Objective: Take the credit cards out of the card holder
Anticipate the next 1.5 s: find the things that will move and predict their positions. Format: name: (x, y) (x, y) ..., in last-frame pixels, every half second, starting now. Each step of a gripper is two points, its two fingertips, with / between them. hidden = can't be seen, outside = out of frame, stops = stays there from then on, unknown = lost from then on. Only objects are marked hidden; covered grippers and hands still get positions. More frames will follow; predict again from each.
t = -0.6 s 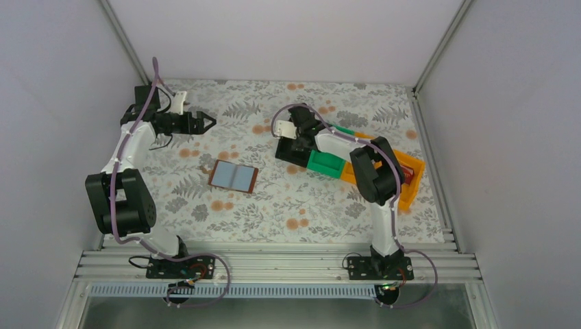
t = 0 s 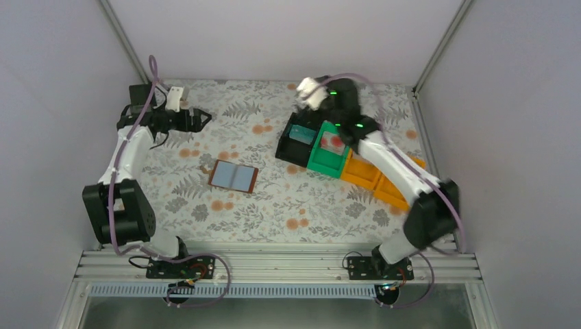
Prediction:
robot's left gripper: (188, 113)/(210, 116) (174, 140)/(201, 141) (170, 140)/(198, 142) (180, 140)/(208, 144)
robot's right gripper: (299, 104)/(318, 79) (376, 132)/(405, 132) (369, 148)/(395, 150) (361, 143)/(386, 142)

